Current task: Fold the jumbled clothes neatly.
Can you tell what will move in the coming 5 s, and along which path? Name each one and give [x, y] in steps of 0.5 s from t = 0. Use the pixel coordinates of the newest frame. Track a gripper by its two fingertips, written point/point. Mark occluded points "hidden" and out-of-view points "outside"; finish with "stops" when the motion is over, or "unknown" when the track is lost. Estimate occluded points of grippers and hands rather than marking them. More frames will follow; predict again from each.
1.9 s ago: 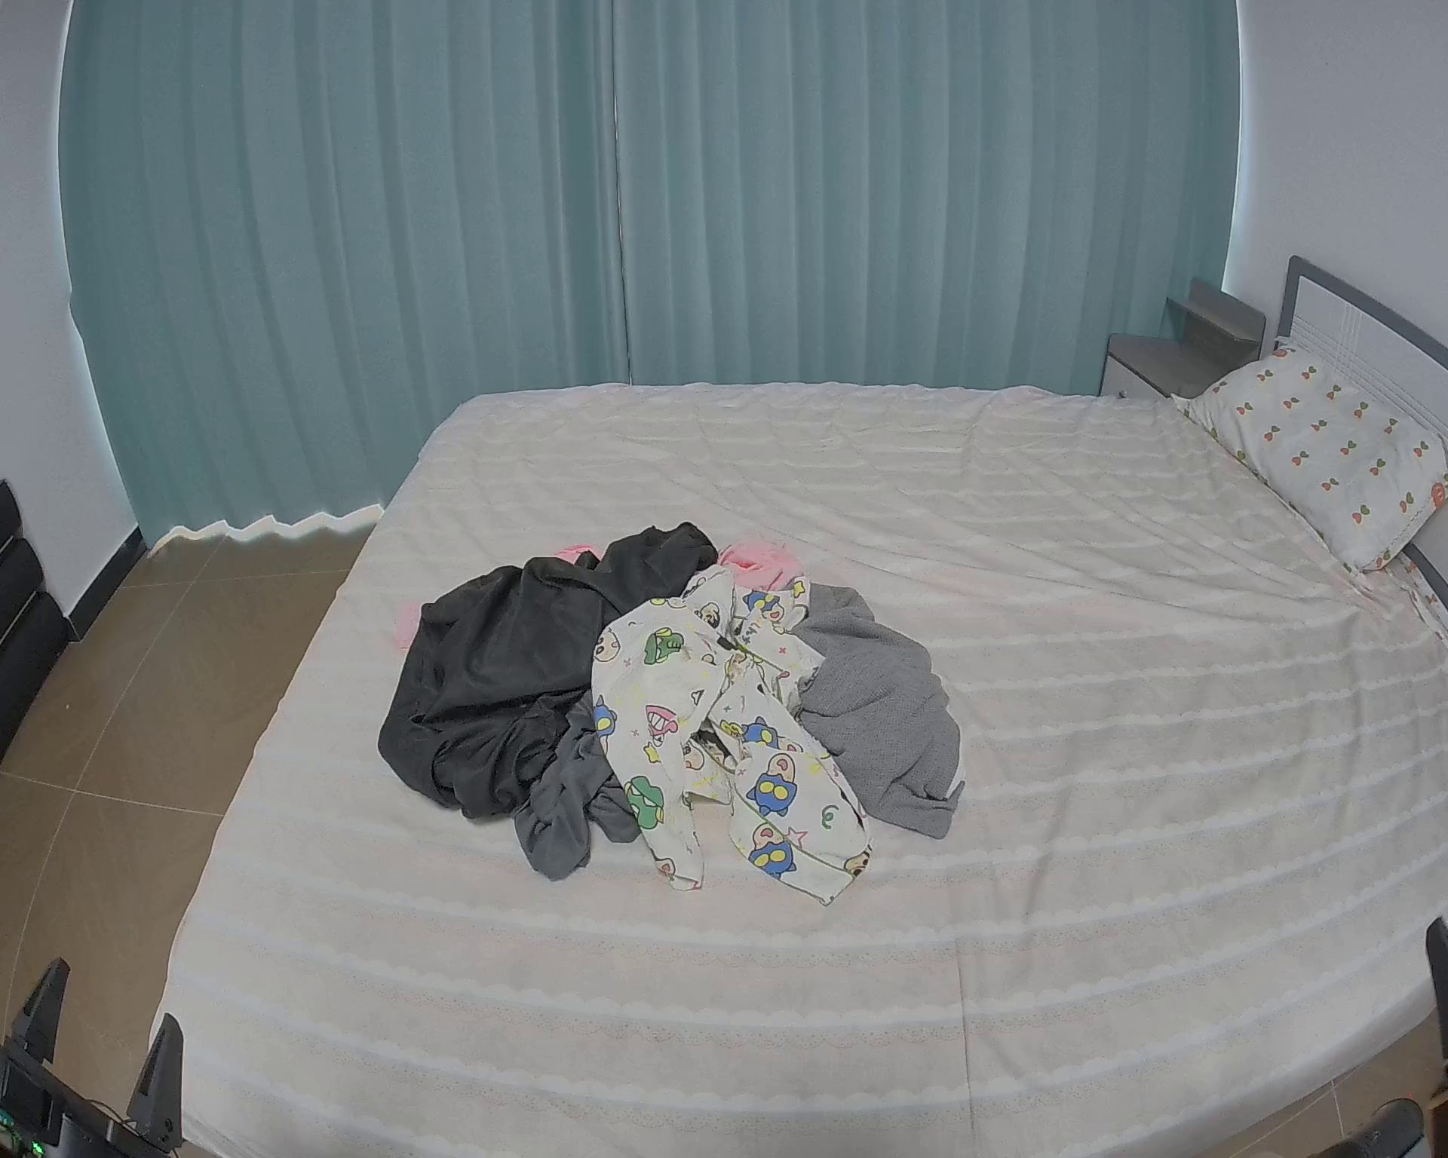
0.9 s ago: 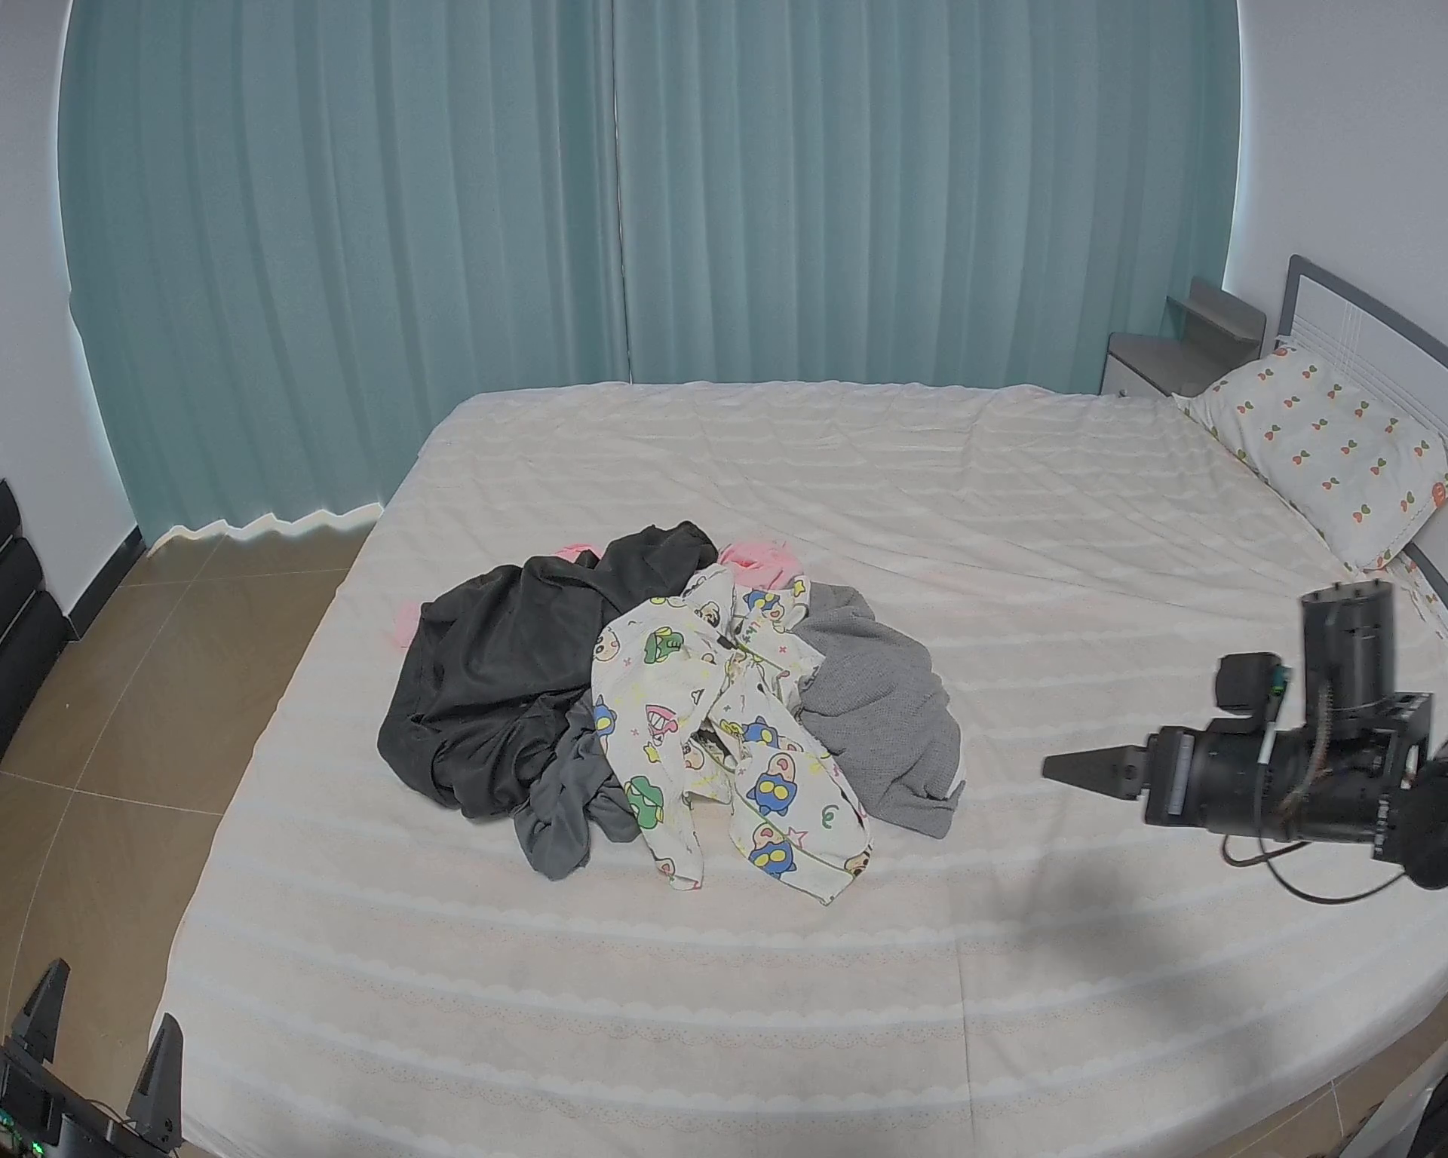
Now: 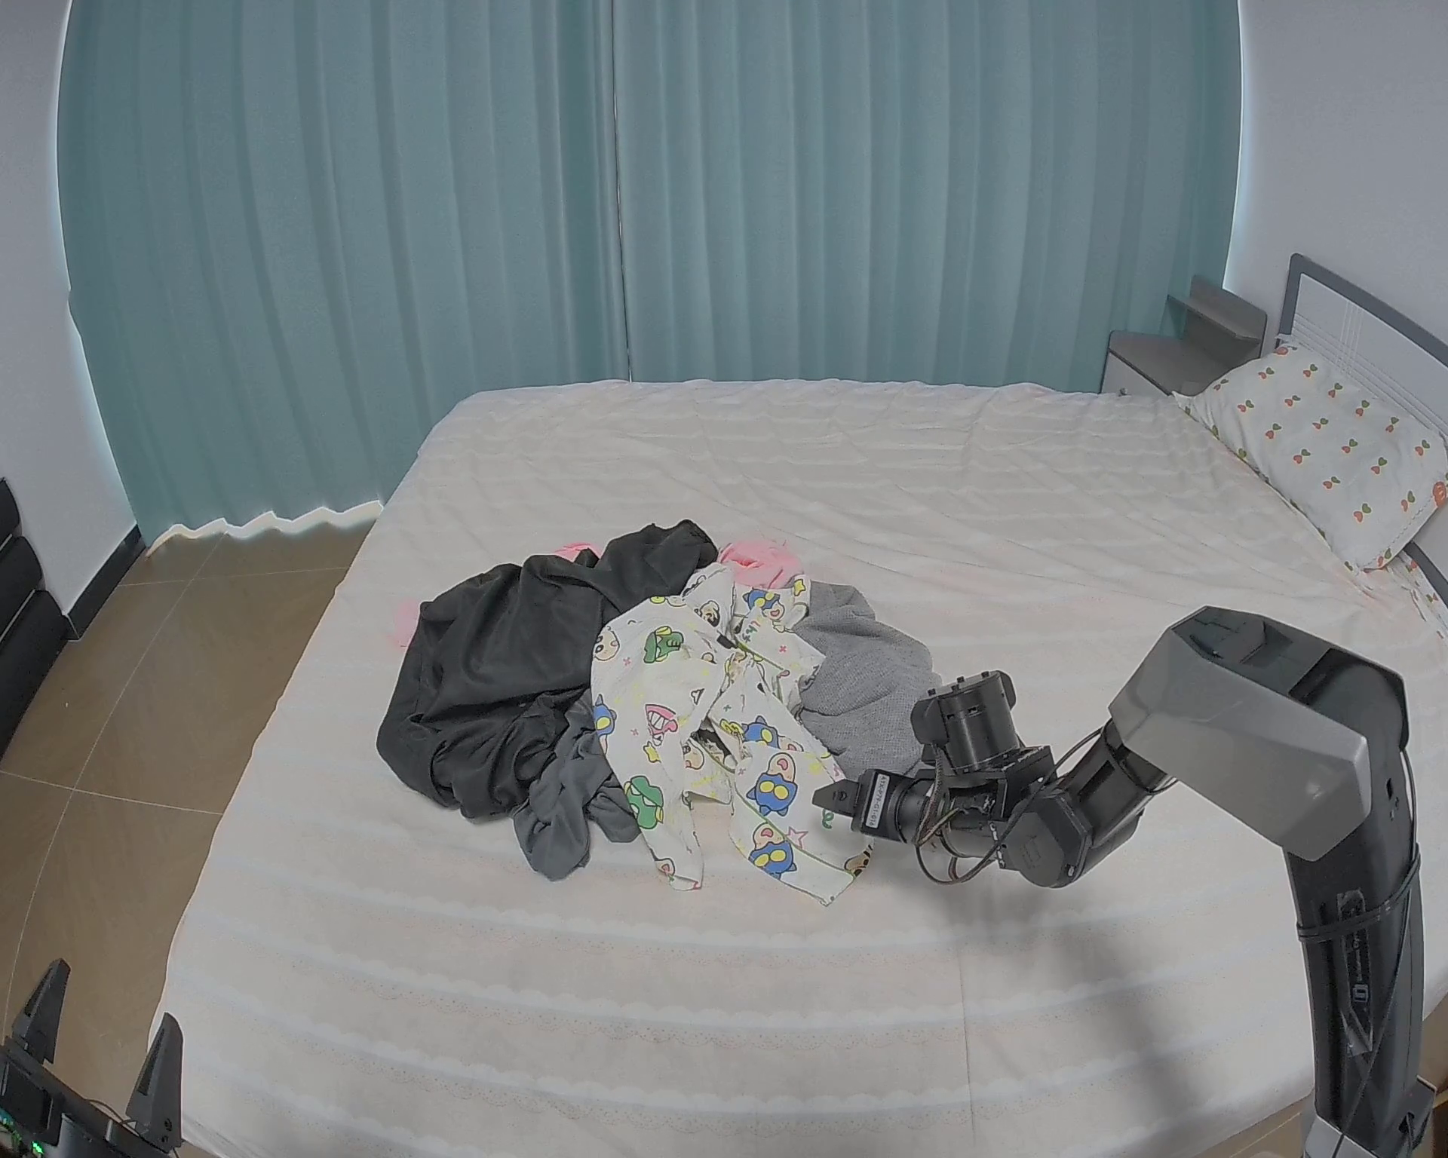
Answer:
white cartoon-print pajama shirt: [724, 724] [724, 724] [724, 725] [724, 728] [735, 733] [735, 731] [759, 695] [774, 663] [740, 651] [719, 642] [715, 640]
robot's left gripper: [67, 964]/[168, 1017] [66, 964]/[168, 1016] [66, 964]/[168, 1017] [66, 964]/[168, 1017] [66, 964]/[169, 1017] [6, 913]/[87, 956] [84, 828]/[159, 924] [302, 914]/[388, 1030] [420, 904]/[517, 987] [524, 901]/[637, 946] [574, 912]/[686, 950]
robot's right gripper: [819, 800]/[906, 822] [792, 807]/[878, 826] [801, 815]/[827, 820] [822, 835]/[827, 835] [834, 843]/[838, 844] [828, 790]/[832, 791] [794, 614]/[798, 615] [752, 399]/[756, 402] [716, 340]/[721, 344] [695, 310]/[700, 315] [694, 311]/[700, 316]

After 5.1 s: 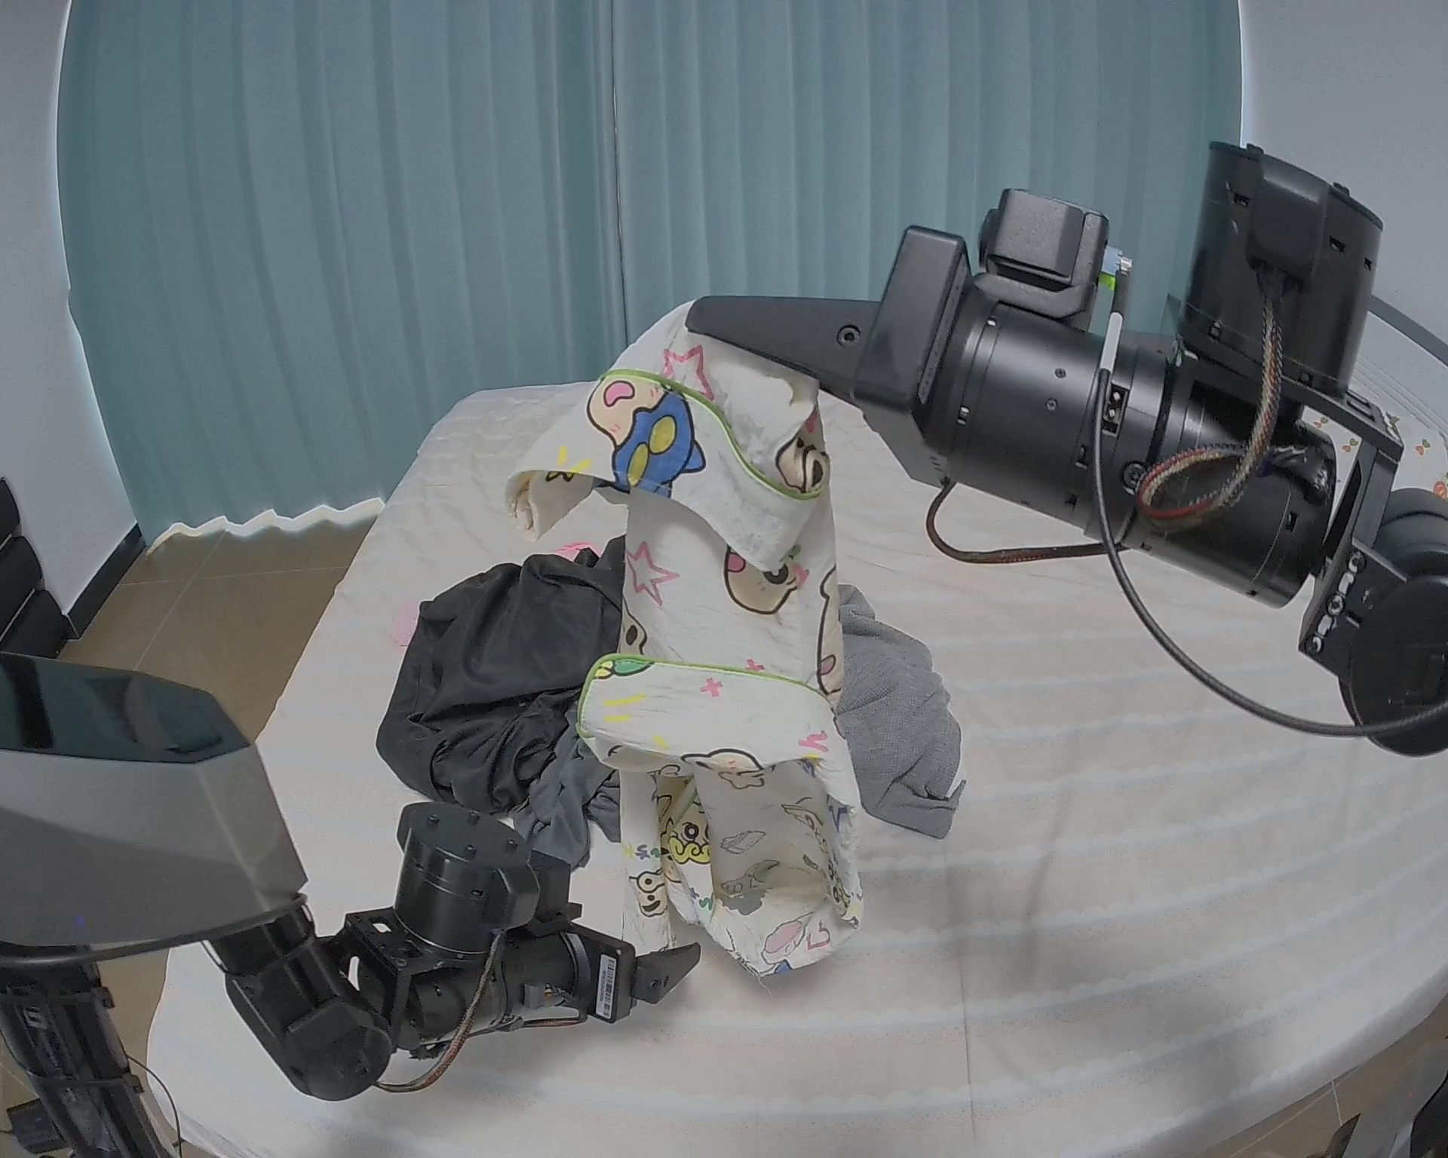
white cartoon-print pajama shirt: [715, 640] [717, 640] [744, 660] [804, 710] [808, 683] [747, 526] [729, 545] [724, 615] [730, 609] [742, 650] [762, 618]
robot's left gripper: [582, 909]/[693, 946] [601, 893]/[707, 929] [639, 907]/[646, 909] [578, 831]/[582, 832] [460, 640]/[465, 640] [379, 340]/[384, 337] [356, 417]/[361, 413] [350, 469]/[355, 465] [333, 483]/[338, 480] [345, 480]/[349, 477] [352, 455]/[357, 452]
robot's right gripper: [694, 312]/[700, 316] [699, 312]/[704, 317] [751, 343]/[755, 347] [865, 414]/[869, 418] [1007, 407]/[1011, 411] [1062, 175]/[1065, 180] [1046, 287]/[1049, 292] [1051, 332]/[1054, 337] [1066, 304]/[1069, 310] [1086, 295]/[1089, 300] [1131, 219]/[1133, 225]

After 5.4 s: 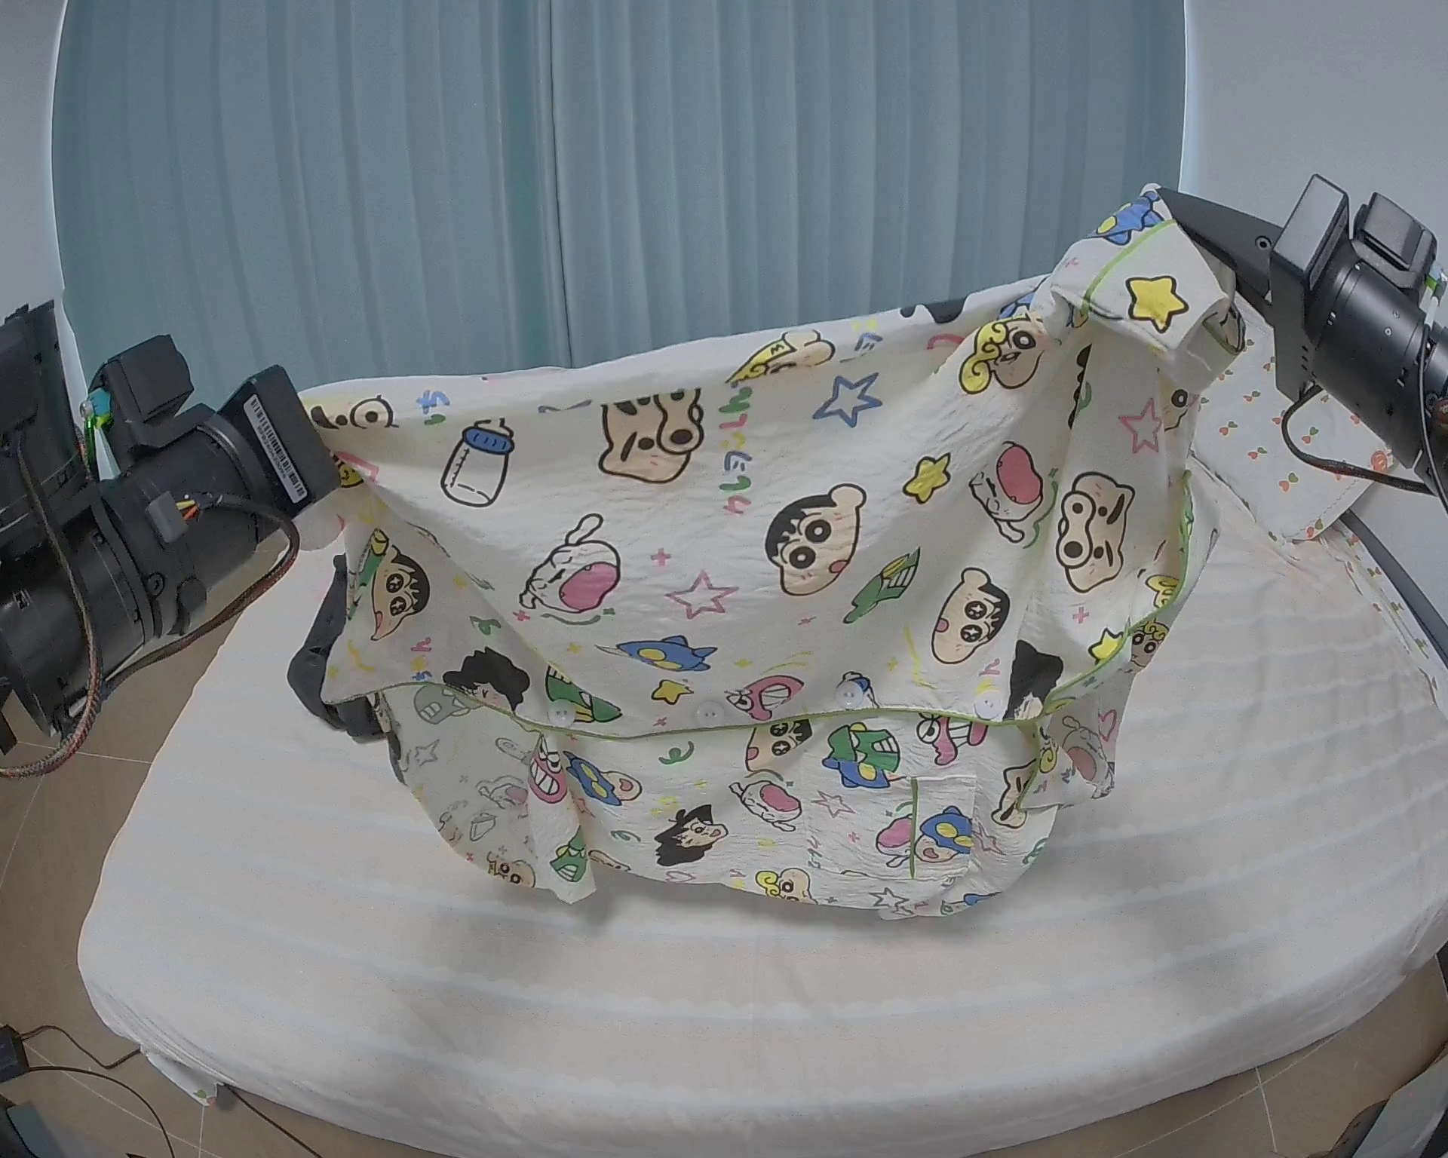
white cartoon-print pajama shirt: [778, 593] [808, 574] [819, 570] [826, 576] [830, 590] [845, 641] [867, 701] [882, 749] [890, 803] [884, 829] [855, 796]
robot's left gripper: [368, 404]/[373, 400] [398, 392]/[403, 388] [408, 404]/[414, 400] [409, 417]/[414, 413] [419, 442]/[424, 439] [447, 464]/[453, 460] [454, 538]/[459, 535] [456, 596]/[462, 593] [467, 612]/[473, 609] [502, 647]/[508, 645] [543, 610]/[549, 607]
robot's right gripper: [1159, 192]/[1161, 199] [1183, 169]/[1185, 175] [1188, 172]/[1190, 178] [1186, 203]/[1188, 208] [1181, 231]/[1183, 237] [1180, 246]/[1182, 251] [1222, 333]/[1222, 338] [1261, 439]/[1259, 443] [1257, 407]/[1255, 411] [1173, 440]/[1173, 443] [1091, 425]/[1092, 428]

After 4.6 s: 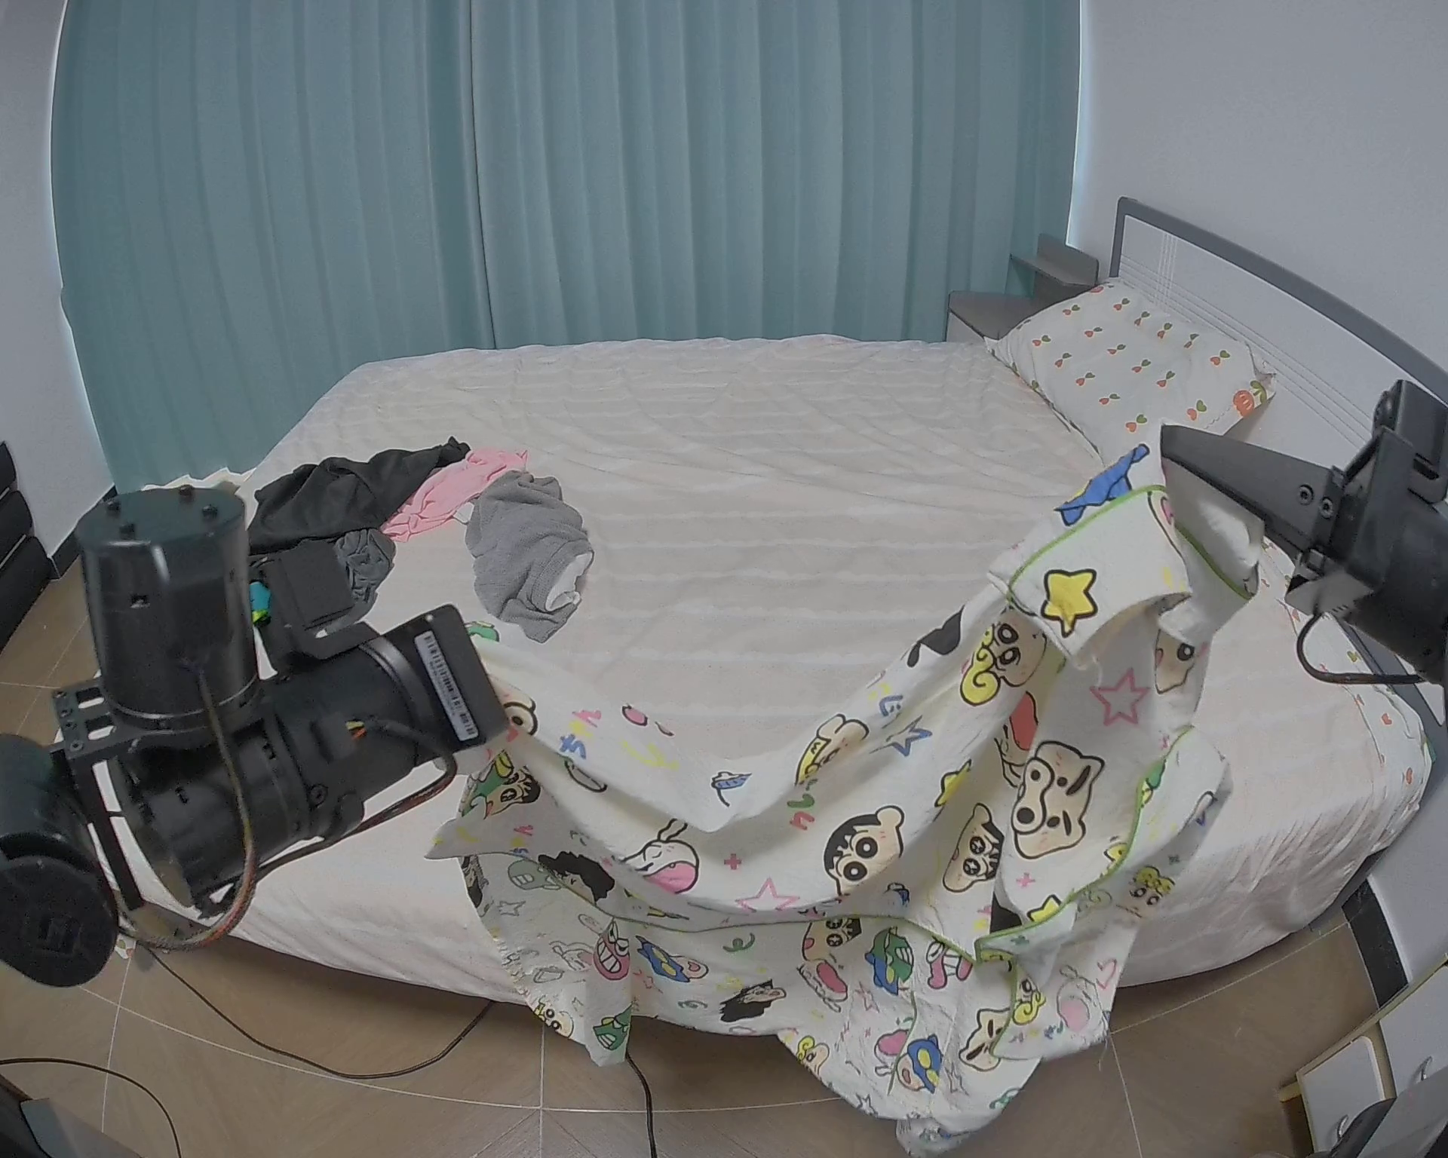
white cartoon-print pajama shirt: [882, 832] [848, 787] [830, 812] [817, 849] [805, 864] [794, 879] stops
robot's left gripper: [518, 635]/[524, 633] [552, 608]/[557, 605] [589, 595]/[594, 593] [609, 611]/[614, 609] [607, 648]/[611, 647] [556, 681]/[615, 659] [516, 756]/[595, 724] [503, 692]/[577, 643] [516, 601]/[589, 539] [545, 747]/[632, 689] [562, 850]/[656, 788]
robot's right gripper: [1146, 428]/[1147, 432] [1088, 427]/[1090, 430] [1063, 437]/[1065, 441] [1013, 482]/[1016, 485] [979, 541]/[981, 543] [944, 572]/[974, 593] [955, 549]/[1002, 610] [997, 610]/[1039, 681] [1018, 638]/[1052, 716] [1029, 581]/[1076, 657] [1028, 641]/[1082, 698]

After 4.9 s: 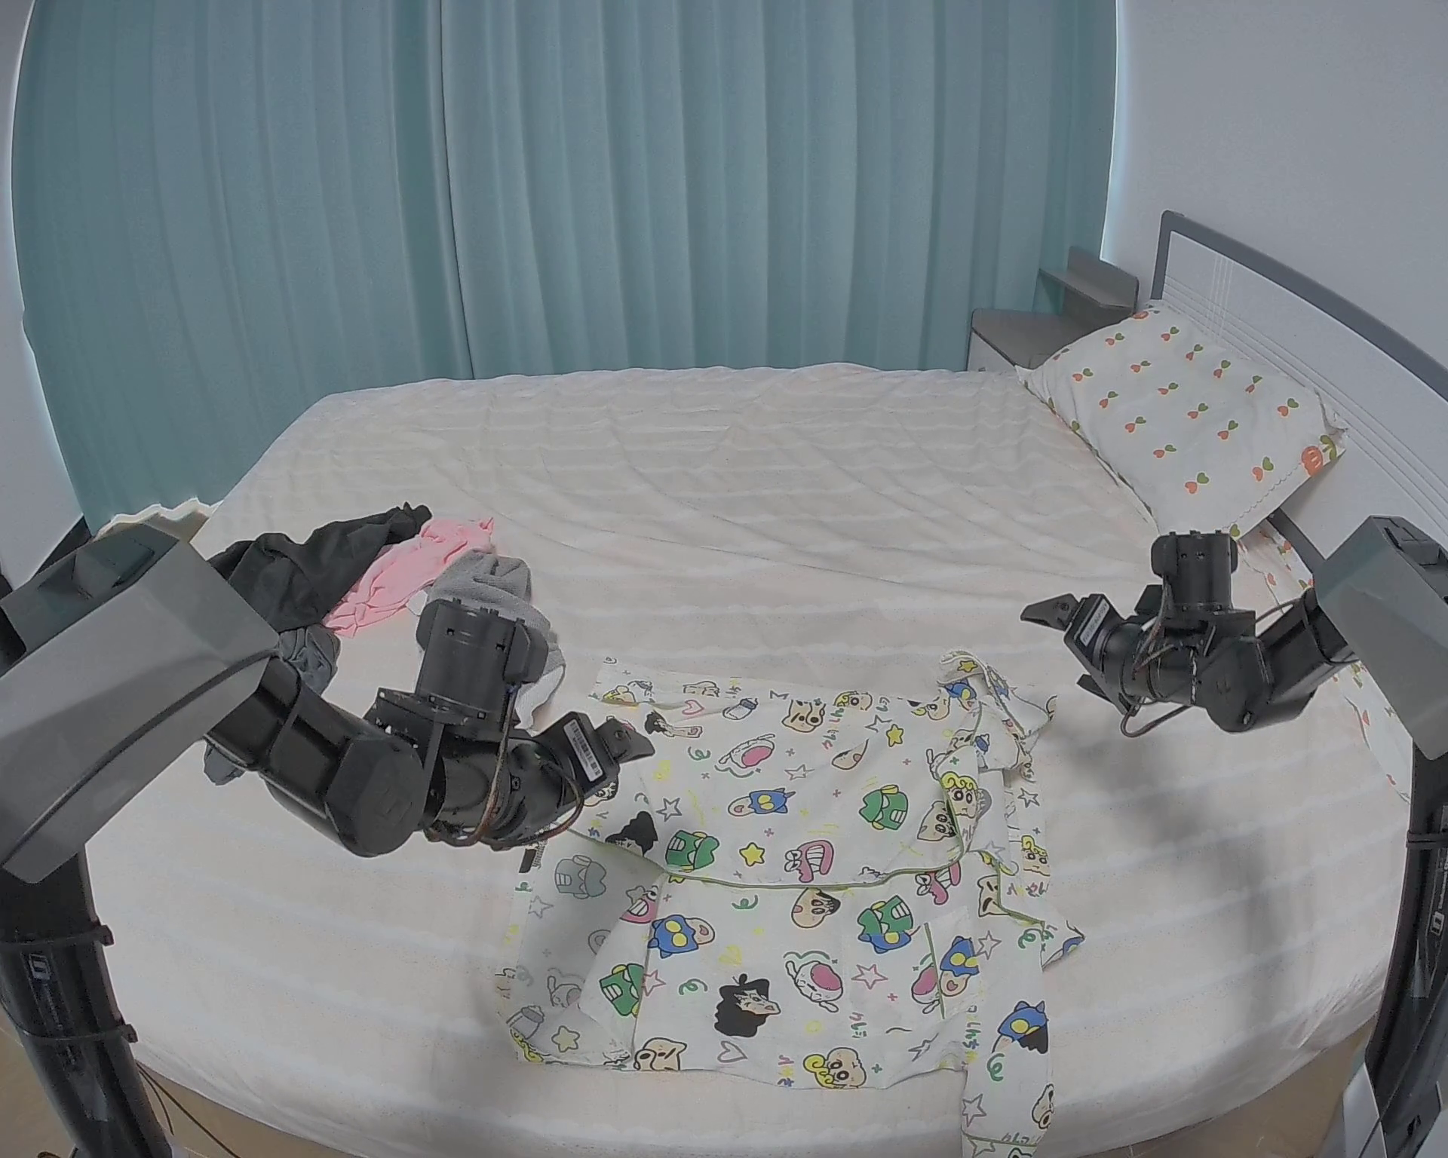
robot's left gripper: [556, 824]/[648, 763] [582, 986]/[686, 928] [579, 1045]/[684, 990] [592, 1027]/[695, 974] [619, 991]/[631, 986] [578, 933]/[583, 931] [534, 883]/[538, 881] [490, 912]/[494, 910] [463, 900]/[467, 899] [419, 917]/[503, 874] [436, 985]/[531, 974]
robot's right gripper: [1027, 625]/[1080, 686] [1043, 724]/[1094, 767] [1038, 765]/[1090, 803] [1040, 758]/[1091, 797] [1041, 757]/[1092, 795] [1042, 755]/[1093, 793] [1041, 756]/[1093, 794] [1041, 758]/[1092, 797] [1040, 767]/[1091, 805] stops

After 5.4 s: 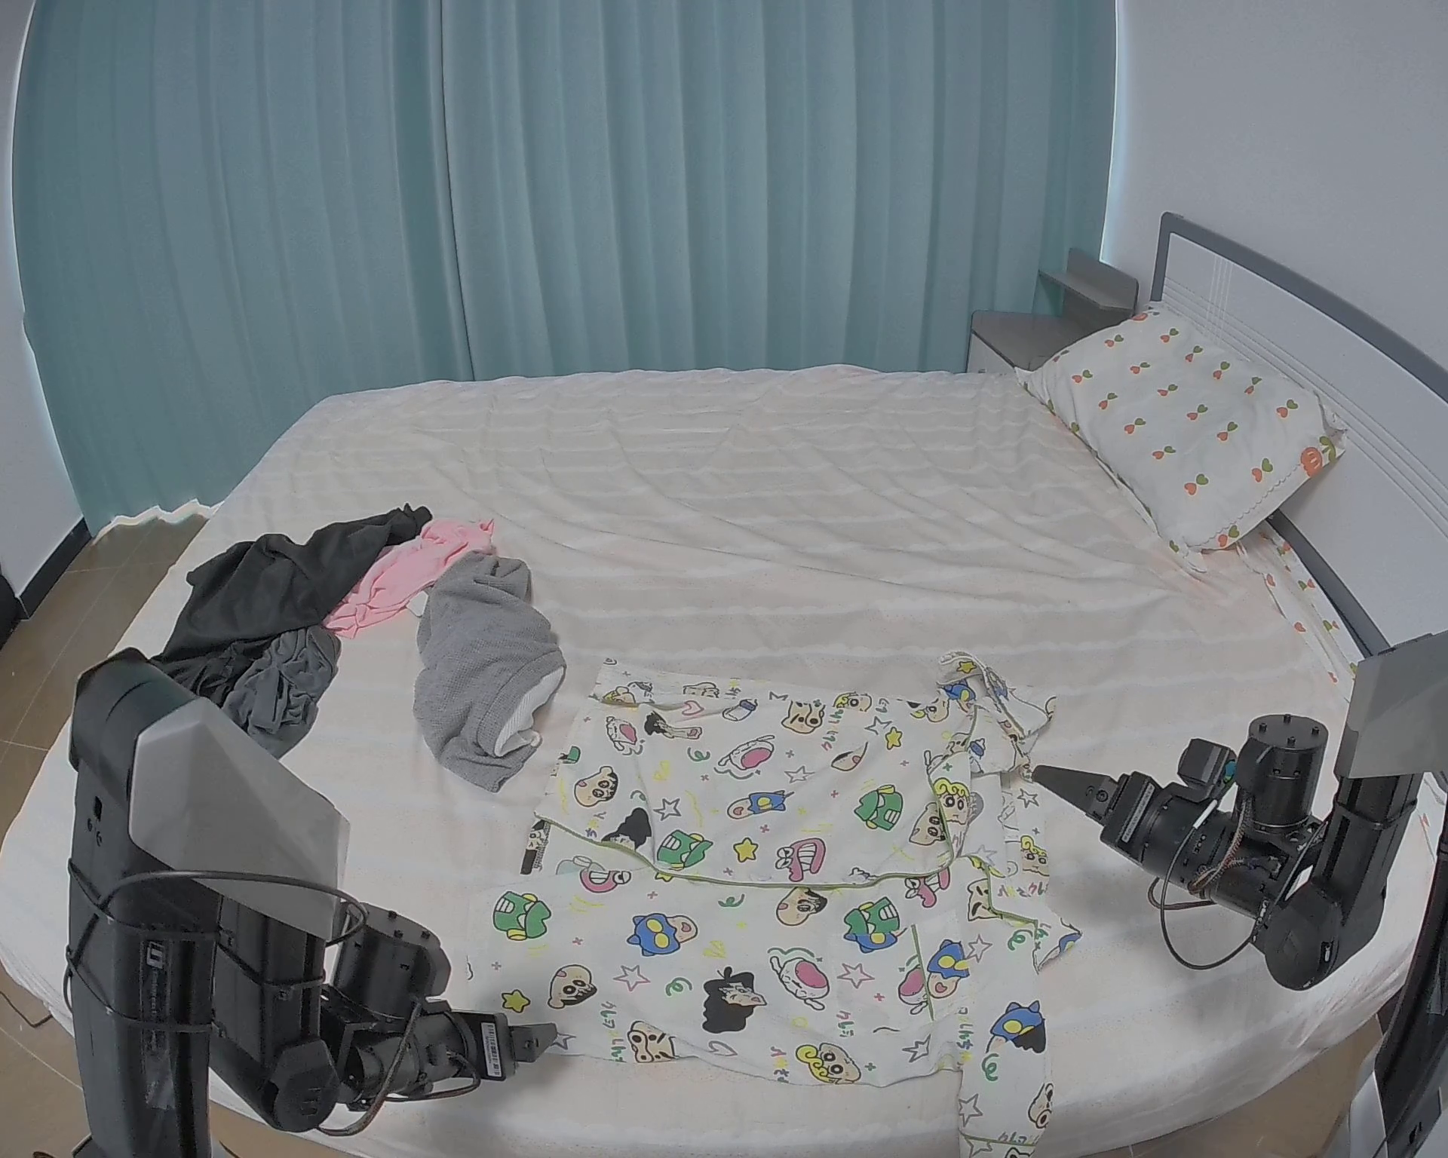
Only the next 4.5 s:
robot's left gripper: [449, 1021]/[551, 1029] [478, 1010]/[558, 1018] [487, 1030]/[493, 1030] [435, 1036]/[440, 1036] [390, 1029]/[431, 1030] [372, 1014]/[460, 1000] [386, 947]/[446, 893] [385, 946]/[445, 891] [384, 949]/[445, 894] [396, 958]/[459, 906]
robot's right gripper: [1039, 773]/[1090, 810] [1040, 770]/[1091, 807] [1040, 771]/[1091, 809] [1041, 778]/[1093, 815] [1035, 808]/[1089, 842] [1008, 816]/[1068, 850] [991, 819]/[1055, 843] [1007, 829]/[1031, 838] [1048, 819]/[1052, 820] [1109, 811]/[1112, 812]

